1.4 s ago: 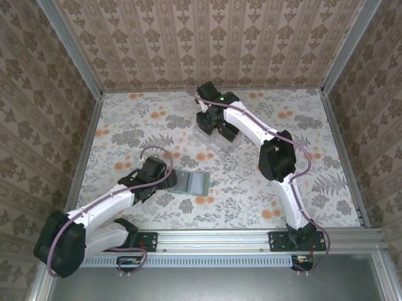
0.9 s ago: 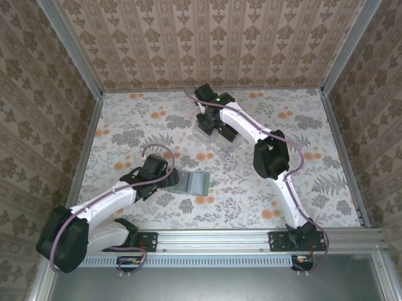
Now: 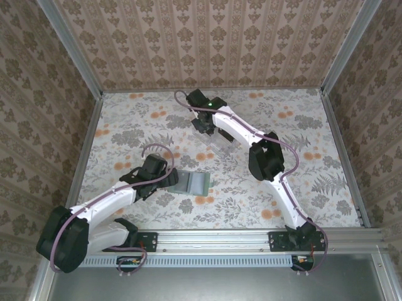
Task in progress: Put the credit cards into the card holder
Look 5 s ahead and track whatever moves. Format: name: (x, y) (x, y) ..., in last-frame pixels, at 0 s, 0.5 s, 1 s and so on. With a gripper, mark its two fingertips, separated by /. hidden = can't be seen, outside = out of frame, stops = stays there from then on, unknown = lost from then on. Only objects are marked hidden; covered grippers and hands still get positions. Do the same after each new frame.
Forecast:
black credit card: (227, 134) (227, 134) (227, 134) (227, 134) (227, 134) (226, 133) (221, 131) (214, 138) (193, 171) (189, 181) (192, 180)
robot's right gripper: (203, 126)/(208, 123) (205, 126)/(212, 121) (218, 124)/(225, 120) (222, 127)/(229, 123) (225, 132)/(230, 129) (226, 131)/(227, 130) (222, 130)/(222, 130) (216, 131)/(216, 131) (195, 173)/(195, 173) (192, 178)/(192, 178) (201, 178)/(201, 178)

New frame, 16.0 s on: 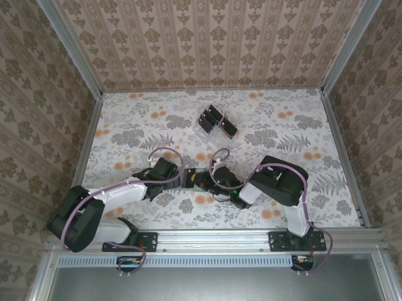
black credit card: (189, 178) (187, 178) (187, 179) (187, 179) (185, 179) (183, 179) stops
robot's left gripper: (152, 180)/(173, 177) (151, 180)/(173, 178) (149, 182)/(171, 179) (147, 184)/(169, 180) (147, 186)/(169, 182) stops
robot's right gripper: (193, 178)/(193, 178) (187, 176)/(190, 178) (190, 175)/(196, 177) (189, 174)/(194, 175) (186, 175)/(191, 176) (181, 176)/(186, 176) (183, 173)/(188, 174) (186, 179)/(191, 179) (185, 181)/(189, 181) (181, 181)/(189, 181) (181, 183)/(190, 183)

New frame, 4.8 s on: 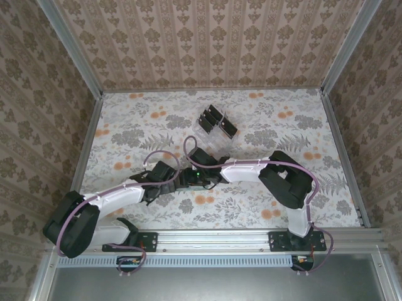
green folding card holder: (188, 179) (188, 179) (188, 179) (188, 179) (188, 179) (188, 179) (188, 179) (192, 179) (197, 177) stops
robot's left gripper: (147, 187)/(168, 183) (147, 187)/(169, 183) (147, 187)/(168, 183) (146, 182)/(168, 177) (161, 172)/(180, 167) (165, 172)/(184, 167) (168, 173)/(186, 169) (172, 168)/(190, 164) (187, 167)/(204, 163) (197, 166)/(214, 162) (194, 167)/(212, 163)
robot's right gripper: (182, 181)/(191, 181) (178, 183)/(187, 182) (178, 183)/(188, 182) (191, 170)/(202, 170) (202, 175)/(216, 174) (201, 178)/(215, 177) (203, 180)/(213, 179) (205, 180)/(212, 180) (205, 179)/(211, 179) (217, 174)/(228, 175) (218, 175)/(222, 176)

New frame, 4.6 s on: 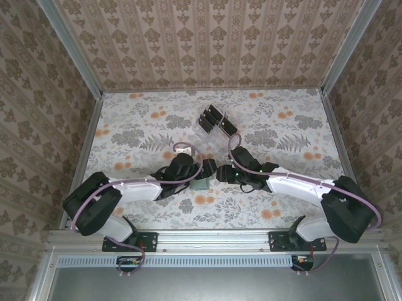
robot's left gripper: (196, 167)/(214, 163) (192, 163)/(209, 158) (168, 161)/(186, 154) (158, 160)/(179, 157) (166, 161)/(187, 160) (171, 173)/(191, 174) (171, 181)/(192, 181) stops
robot's right gripper: (219, 174)/(229, 175) (215, 177)/(218, 178) (202, 178)/(203, 178) (200, 183)/(200, 183) (201, 184)/(201, 184) (202, 183)/(202, 183) (202, 183)/(202, 183) (202, 183)/(202, 183) (204, 181)/(204, 181) (207, 167)/(213, 168) (210, 171)/(213, 171)

